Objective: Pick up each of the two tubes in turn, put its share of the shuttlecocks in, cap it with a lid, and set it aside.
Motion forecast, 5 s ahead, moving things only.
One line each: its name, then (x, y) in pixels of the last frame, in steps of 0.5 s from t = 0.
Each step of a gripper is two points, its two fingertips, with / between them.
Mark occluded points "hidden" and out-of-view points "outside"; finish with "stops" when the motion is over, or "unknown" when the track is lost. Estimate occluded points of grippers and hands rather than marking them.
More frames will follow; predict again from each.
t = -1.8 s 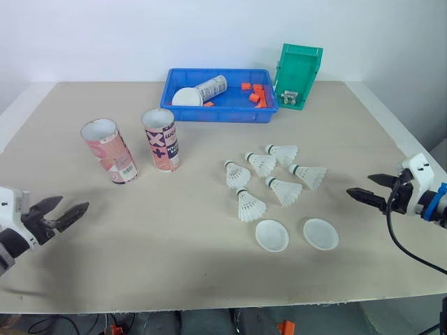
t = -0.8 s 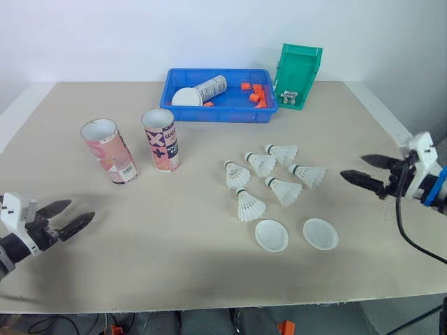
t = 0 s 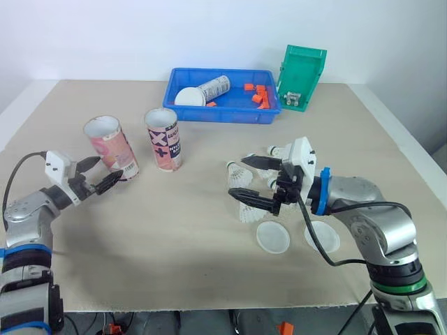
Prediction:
pink tube with barcode: (112, 149) (121, 143) (123, 143) (124, 155) (130, 179) (136, 204) (139, 205) (140, 205) (142, 205) (147, 203) (149, 202)
white shuttlecock: (251, 207) (253, 208) (253, 208) (253, 208) (252, 208) (252, 207) (257, 204) (263, 200) (251, 191) (190, 173) hidden
white shuttlecock: (286, 192) (289, 194) (290, 194) (289, 194) (289, 194) (288, 194) (288, 194) (288, 194) (288, 194) (294, 197) (295, 198)
left gripper: (101, 157)/(123, 171) (122, 150)/(143, 162) (125, 151)/(147, 162) (124, 161)/(143, 175) (127, 185)/(138, 204) (131, 208)/(133, 232) (131, 208)/(133, 233) (133, 209)/(134, 233) (134, 209)/(135, 233) (140, 206)/(140, 230) (142, 205)/(142, 229)
right gripper: (241, 160)/(228, 191) (236, 164)/(222, 196) (242, 166)/(227, 197) (250, 175)/(234, 204) (253, 191)/(236, 216) (256, 208)/(237, 228) (259, 206)/(240, 218) (264, 205)/(250, 209) (257, 200)/(251, 203) (202, 178)/(198, 184) (168, 168)/(180, 206)

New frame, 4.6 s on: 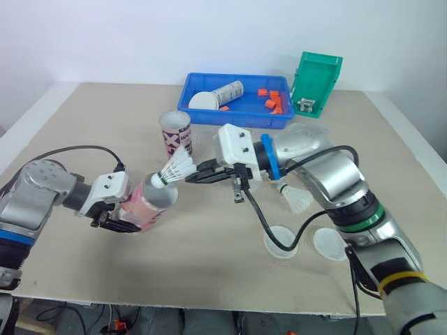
white shuttlecock: (247, 179) (247, 179) (244, 180) (242, 181) (237, 176) (227, 161) (202, 158) (172, 179) (160, 193) stops
white shuttlecock: (295, 198) (295, 198) (294, 198) (293, 199) (292, 199) (294, 199) (297, 199) (298, 199) (300, 200) (303, 200) (304, 201)
right gripper: (189, 173)/(185, 180) (163, 167)/(179, 213) (190, 170)/(196, 204) (217, 173)/(213, 195) (232, 173)/(225, 184) (232, 164)/(228, 172) (215, 162)/(211, 170) (185, 175)/(189, 189) (213, 161)/(214, 186) (282, 176)/(273, 201) (312, 202)/(299, 220)

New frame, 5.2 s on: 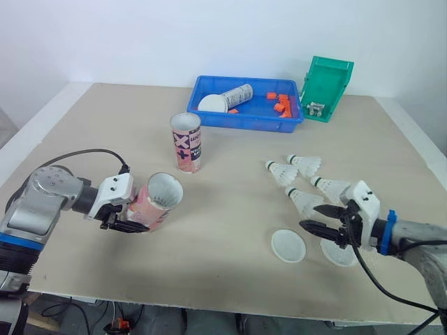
pink tube with barcode: (155, 202) (156, 202) (158, 201) (160, 200) (160, 200) (160, 200) (160, 199) (161, 195) (162, 191) (197, 197) (218, 206)
white shuttlecock: (305, 201) (305, 198) (274, 180) (218, 171) (177, 183) (168, 190) (166, 190) (166, 184) (166, 178) (197, 182) (217, 194)
left gripper: (149, 205)/(149, 229) (149, 205)/(150, 229) (152, 203)/(152, 227) (155, 202)/(155, 226) (155, 202)/(155, 226) (155, 202)/(155, 226) (155, 201)/(155, 225) (160, 198)/(161, 222) (165, 195)/(167, 219) (202, 201)/(208, 225) (223, 209)/(230, 233)
right gripper: (313, 208)/(299, 223) (307, 204)/(291, 209) (278, 189)/(270, 192) (224, 174)/(222, 184) (185, 172)/(190, 192) (170, 162)/(181, 189) (164, 192)/(168, 196) (205, 189)/(207, 194) (245, 186)/(246, 191) (293, 191)/(294, 207) (331, 214)/(334, 235)

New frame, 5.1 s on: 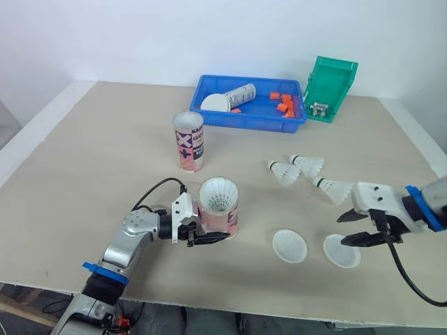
pink tube with barcode: (219, 208) (215, 216) (214, 217) (216, 213) (217, 211) (216, 211) (216, 210) (217, 209) (220, 207) stops
white shuttlecock: (219, 197) (215, 205) (214, 207) (216, 202) (217, 200) (216, 199) (216, 199) (218, 198) (222, 195) (223, 195) hidden
round white lid: (290, 246) (286, 246) (286, 246) (287, 245) (287, 244) (286, 244) (284, 239) (266, 210) (238, 179) (231, 185) (227, 189)
left gripper: (224, 210)/(231, 234) (219, 217)/(226, 242) (218, 218)/(225, 244) (221, 215)/(228, 239) (222, 212)/(229, 237) (221, 211)/(228, 235) (220, 210)/(227, 234) stops
right gripper: (337, 221)/(341, 241) (299, 213)/(301, 233) (276, 219)/(279, 240) (274, 228)/(275, 235) (274, 228)/(276, 235) (273, 225)/(276, 236) (272, 220)/(275, 230) (256, 191)/(257, 196) (227, 159)/(229, 165) (216, 167)/(219, 172) (212, 172)/(215, 177)

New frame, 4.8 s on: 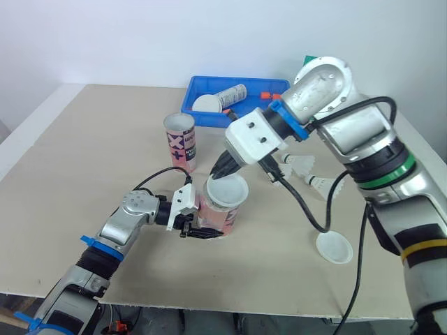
pink tube with barcode: (220, 207) (221, 206) (220, 206) (219, 205) (220, 205) (223, 206) (217, 203) (218, 202) (213, 200) (208, 198) (207, 198)
round white lid: (228, 189) (226, 189) (220, 179) (225, 186) (226, 191) (229, 195) (221, 189) (222, 188) (216, 185) (210, 182) (209, 182)
left gripper: (222, 209)/(224, 234) (223, 209)/(225, 233) (222, 208)/(224, 233) (222, 208)/(224, 232) (222, 209)/(224, 233) (223, 209)/(225, 233) (218, 206)/(221, 230) (219, 205)/(221, 230) (214, 202)/(218, 227) (210, 200)/(214, 223) (208, 201)/(212, 224)
right gripper: (210, 174)/(213, 179) (214, 170)/(217, 175) (206, 160)/(209, 166) (208, 170)/(212, 175) (210, 175)/(214, 179) (213, 180)/(217, 185) (202, 172)/(214, 188) (223, 177)/(226, 182) (212, 179)/(216, 183) (203, 180)/(207, 184) (203, 182)/(206, 185)

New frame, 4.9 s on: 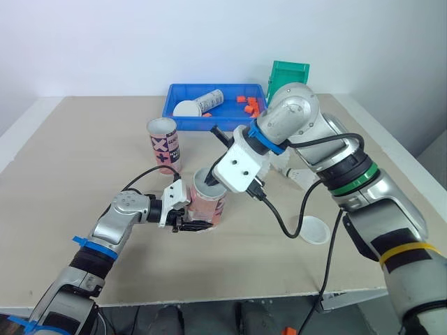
pink tube with barcode: (207, 198) (203, 197) (206, 194) (208, 193) (207, 194) (206, 195) (203, 194) (272, 153) (360, 101) (371, 133) (375, 144)
round white lid: (210, 183) (206, 181) (207, 178) (208, 176) (207, 176) (207, 176) (202, 175) (282, 130) (382, 73) (389, 107) (394, 121)
left gripper: (209, 201)/(213, 225) (205, 199)/(210, 222) (208, 197)/(214, 221) (209, 198)/(217, 225) (200, 205)/(206, 235) (174, 200)/(182, 230) (160, 194)/(172, 224) (181, 184)/(195, 212) (210, 172)/(225, 199) (221, 171)/(235, 198) (221, 169)/(234, 197)
right gripper: (205, 182)/(208, 186) (195, 181)/(198, 185) (212, 165)/(216, 174) (237, 166)/(242, 192) (236, 180)/(238, 215) (221, 184)/(218, 218) (208, 187)/(199, 219) (270, 148)/(257, 173) (351, 99)/(334, 114) (367, 127)/(349, 139) (375, 149)/(347, 164)

